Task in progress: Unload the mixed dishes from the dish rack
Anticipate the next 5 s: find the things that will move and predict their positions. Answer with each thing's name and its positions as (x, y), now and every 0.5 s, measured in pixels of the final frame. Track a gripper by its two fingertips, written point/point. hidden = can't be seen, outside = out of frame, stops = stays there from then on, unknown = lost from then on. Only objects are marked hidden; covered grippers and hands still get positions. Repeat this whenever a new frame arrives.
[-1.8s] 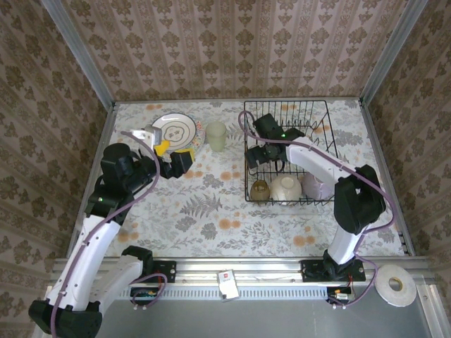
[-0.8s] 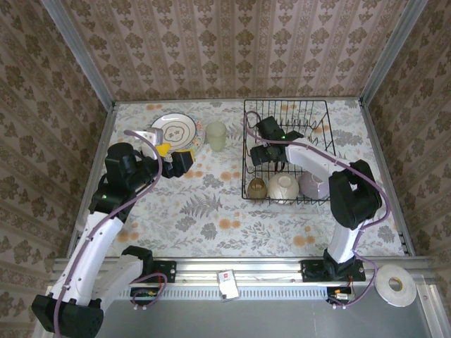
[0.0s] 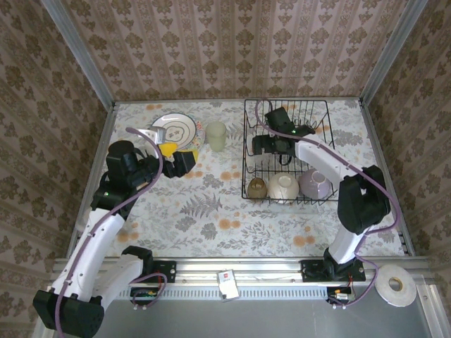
clear glass: (255, 160) (255, 160) (255, 159) (254, 146) (262, 144) (270, 143) (261, 148) (261, 145) (260, 144) (258, 142) (244, 133)
robot's left gripper: (178, 145)/(196, 152) (180, 147)/(197, 154) (191, 150)/(202, 161) (190, 150)/(201, 160) (193, 147)/(203, 152) (219, 148)/(223, 150) (248, 149)/(247, 149) (253, 149)/(252, 150) (252, 147)/(252, 147) (253, 147)/(253, 147) (239, 138)/(239, 138)
robot's right gripper: (259, 147)/(284, 145) (255, 147)/(277, 147) (257, 148)/(275, 148) (259, 148)/(273, 148) (271, 140)/(285, 141) (275, 134)/(285, 139) (269, 139)/(275, 145) (266, 137)/(271, 143) (265, 134)/(269, 140) (263, 136)/(271, 145) (276, 141)/(292, 146)

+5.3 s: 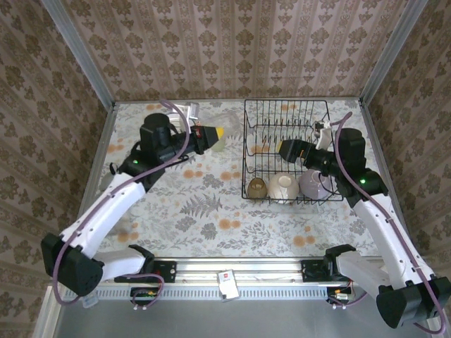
clear glass: (228, 124) (195, 148) (198, 155) (206, 154) (209, 153) hidden hidden (211, 155) stops
robot's left gripper: (222, 131)/(222, 131) (189, 158)/(190, 158) (195, 158)/(195, 158) (207, 157)/(207, 157) (212, 156)/(212, 157) (215, 158)/(215, 158) (215, 157)/(216, 159) (212, 154)/(218, 161) (206, 140)/(223, 159) (185, 144)/(207, 161) (178, 153)/(199, 158)
robot's right gripper: (279, 145)/(297, 150) (272, 159)/(292, 160) (269, 170)/(292, 168) (269, 172)/(293, 169) (269, 174)/(292, 172) (268, 178)/(291, 175) (268, 178)/(291, 175) (267, 178)/(291, 175) (268, 178)/(291, 175) (265, 179)/(288, 175) (253, 183)/(275, 177)

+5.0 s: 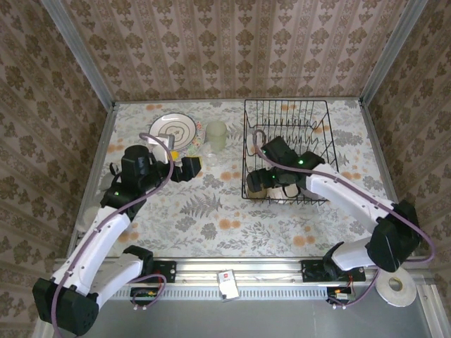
amber glass: (257, 189) (257, 189) (256, 188) (257, 187) (257, 187) (257, 185) (264, 175) (265, 164) (262, 157) (258, 156) (257, 154)
robot's left gripper: (179, 153)/(199, 158) (192, 149)/(207, 157) (203, 154)/(212, 163) (208, 159)/(218, 167) (208, 160)/(218, 168) (205, 157)/(217, 165) (206, 154)/(217, 160) (221, 157)/(229, 161) (237, 157)/(241, 160) (246, 153)/(246, 157) (250, 156)/(249, 158)
robot's right gripper: (253, 183)/(275, 177) (250, 187)/(269, 181) (248, 185)/(266, 179) (250, 184)/(265, 179) (250, 184)/(265, 179) (251, 182)/(263, 178) (261, 167)/(274, 166) (269, 154)/(279, 156) (266, 149)/(272, 154) (264, 148)/(269, 152) (263, 146)/(267, 150)

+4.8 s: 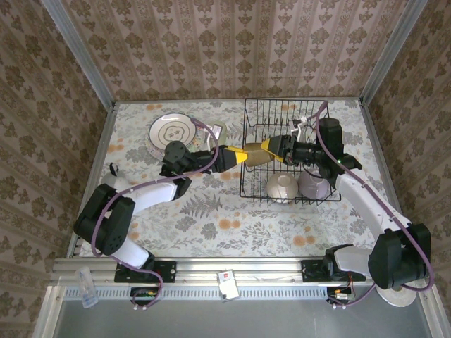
amber glass: (257, 154) (257, 154) (257, 154) (259, 154) (254, 149) (219, 153) (173, 162) (179, 167) (186, 162) (188, 161) (189, 161)
robot's left gripper: (248, 154)/(247, 157) (250, 156)/(249, 157) (251, 156)/(250, 156) (252, 157)/(252, 157) (252, 150)/(252, 150) (216, 135)/(217, 135) (176, 164)/(176, 164) (187, 168)/(187, 169) (194, 164)/(195, 165) (196, 162)/(196, 162) (198, 163)/(198, 163)
robot's right gripper: (263, 146)/(268, 151) (262, 145)/(266, 150) (262, 144)/(265, 149) (262, 145)/(266, 151) (265, 147)/(273, 154) (274, 148)/(288, 151) (273, 156)/(289, 159) (276, 167)/(292, 168) (276, 171)/(293, 173) stops

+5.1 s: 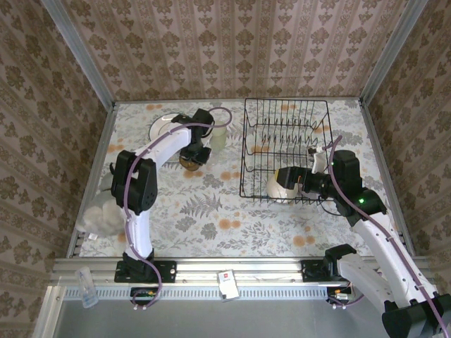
cream bowl: (282, 187) (282, 187) (282, 187) (282, 187) (282, 187) (282, 187) (281, 186) (279, 181) (282, 172) (286, 168) (287, 169)
robot's left gripper: (197, 163)/(199, 163) (196, 160)/(202, 162) (180, 148)/(203, 156) (182, 143)/(207, 146) (225, 159)/(243, 165) (238, 176)/(252, 182) (242, 181)/(247, 183) stops
robot's right gripper: (276, 173)/(293, 175) (276, 174)/(293, 175) (277, 172)/(295, 174) (279, 174)/(299, 177) (274, 186)/(298, 187) (274, 188)/(299, 188) (272, 188)/(295, 188) (272, 179)/(292, 179) (276, 167)/(294, 168) (281, 163)/(299, 165) (283, 163)/(301, 165)

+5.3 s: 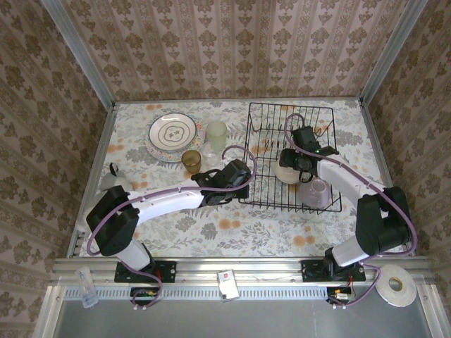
cream bowl: (288, 170) (289, 170) (289, 170) (290, 170) (292, 170) (295, 170) (295, 169) (285, 167) (283, 165) stops
robot's left gripper: (243, 186)/(244, 186) (233, 177)/(249, 181) (227, 155)/(244, 159) (226, 151)/(238, 153) (236, 149)/(250, 154) (263, 151)/(278, 157) (268, 166)/(284, 168) (263, 162)/(279, 161) (260, 162)/(278, 160) (261, 162)/(279, 159) (265, 163)/(283, 159)
robot's right gripper: (286, 159)/(304, 163) (284, 157)/(307, 160) (282, 161)/(307, 164) (286, 160)/(311, 163) (292, 159)/(316, 164) (299, 152)/(318, 159) (298, 161)/(313, 169) (291, 157)/(302, 164) (291, 156)/(298, 161) (292, 154)/(298, 160) (293, 153)/(298, 158)

